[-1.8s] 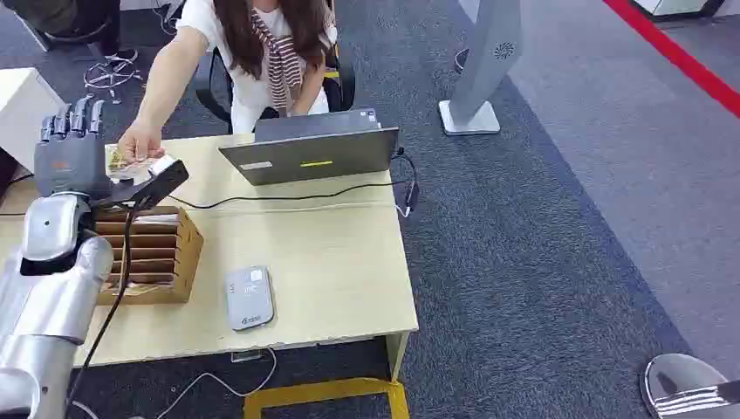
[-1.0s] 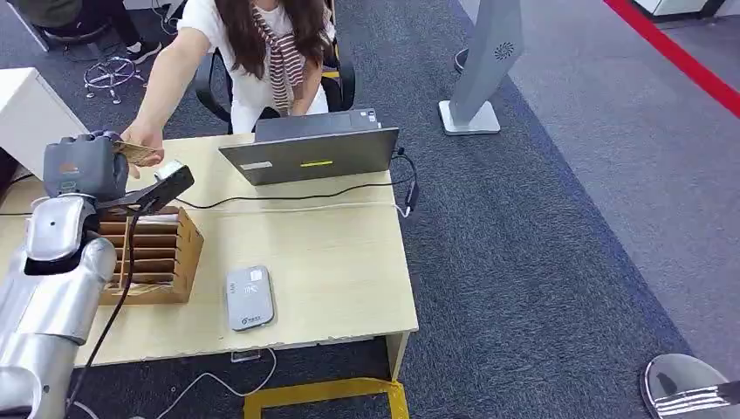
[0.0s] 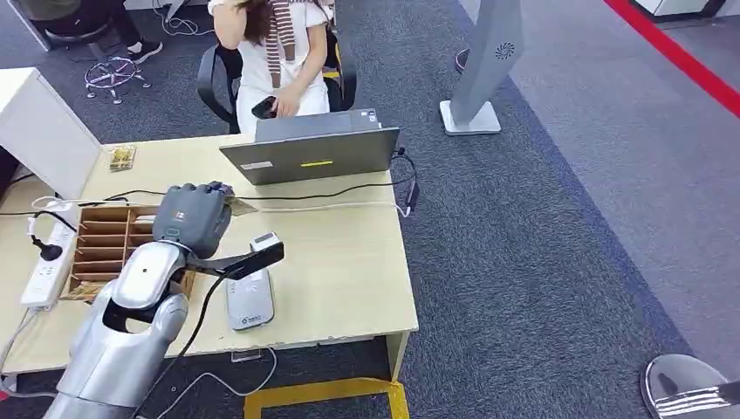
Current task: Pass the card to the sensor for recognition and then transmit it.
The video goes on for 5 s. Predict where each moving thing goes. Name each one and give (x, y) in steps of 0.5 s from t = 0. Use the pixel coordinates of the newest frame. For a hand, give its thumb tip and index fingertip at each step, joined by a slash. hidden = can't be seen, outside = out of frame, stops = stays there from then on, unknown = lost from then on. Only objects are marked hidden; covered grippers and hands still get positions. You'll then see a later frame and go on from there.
yellow patterned card: (235, 206) (252, 238) (253, 259) (253, 273) (250, 273) (228, 241) (166, 166) (112, 122) (101, 117) (123, 113) (141, 114)
black smartphone: (266, 108) (273, 110) (273, 110) (273, 110) (273, 110) (275, 111) (281, 112) stops
robot hand: (225, 205)/(228, 191) (244, 237)/(247, 222) (245, 259)/(251, 243) (245, 271)/(252, 256) (241, 270)/(248, 254) (219, 240)/(222, 223) (154, 167)/(150, 150) (98, 124)/(91, 105) (88, 120)/(82, 101) (114, 138)/(102, 90) (153, 170)/(136, 94)
human hand on the left: (244, 8)/(247, 1) outside outside outside outside outside outside outside (108, 117)/(112, 130) (121, 112)/(127, 123) (131, 109)/(134, 118)
human hand on the right: (274, 104)/(277, 117) (272, 6)/(266, 1) outside outside outside outside outside (301, 70)/(290, 84) (292, 106)/(287, 114) (290, 113)/(287, 120) (290, 113)/(287, 120)

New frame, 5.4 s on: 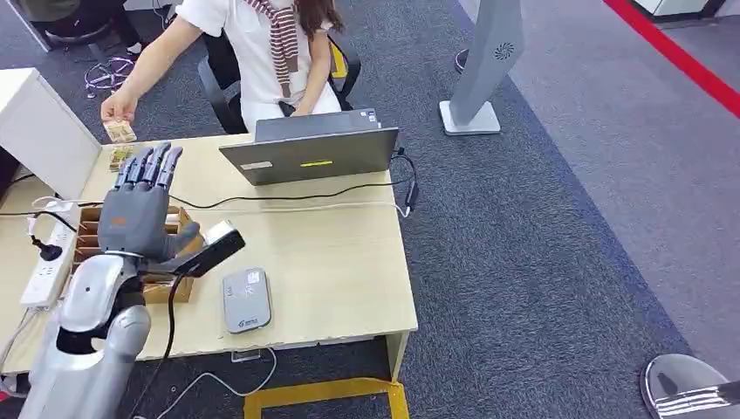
yellow patterned card: (119, 131) (121, 139) (122, 147) (124, 155) stops
yellow patterned card: (140, 288) (140, 288) (140, 288) (140, 288) (140, 288) (140, 288) (141, 288) (147, 286) (148, 287) (146, 278) (106, 216)
robot hand: (193, 227)/(178, 148) (173, 253)/(158, 178) (153, 279)/(137, 208) (133, 306)/(117, 237) (129, 306)/(113, 240) (142, 309)/(127, 243) (147, 305)/(134, 249) (143, 291)/(137, 271) (141, 291)/(136, 272) (136, 278)/(132, 259) (108, 222)/(109, 209)
human hand on the right: (291, 112)/(288, 120) (288, 112)/(286, 120) (285, 112)/(283, 120) (282, 112)/(281, 120) (277, 112)/(276, 120) stops

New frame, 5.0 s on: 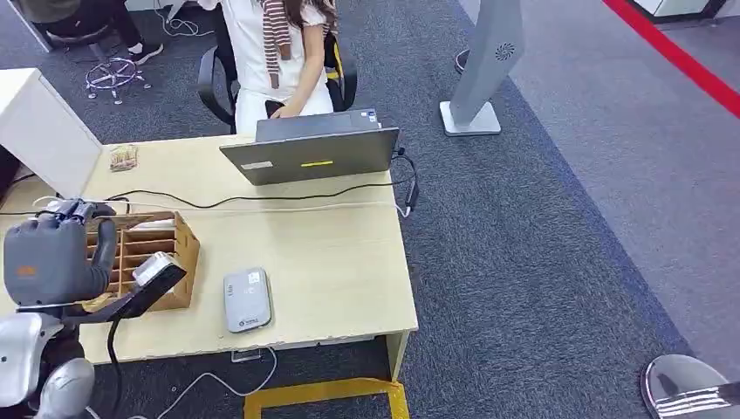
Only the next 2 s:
yellow patterned card: (106, 216) (97, 166) (87, 116) (117, 112) (148, 119)
robot hand: (108, 222)/(109, 209) (92, 170)/(88, 153) (76, 118)/(68, 96) (110, 117)/(108, 95) (142, 139)/(117, 56)
human hand on the left: outside outside (88, 109)/(91, 126) (117, 109)/(123, 122) (150, 112)/(134, 119)

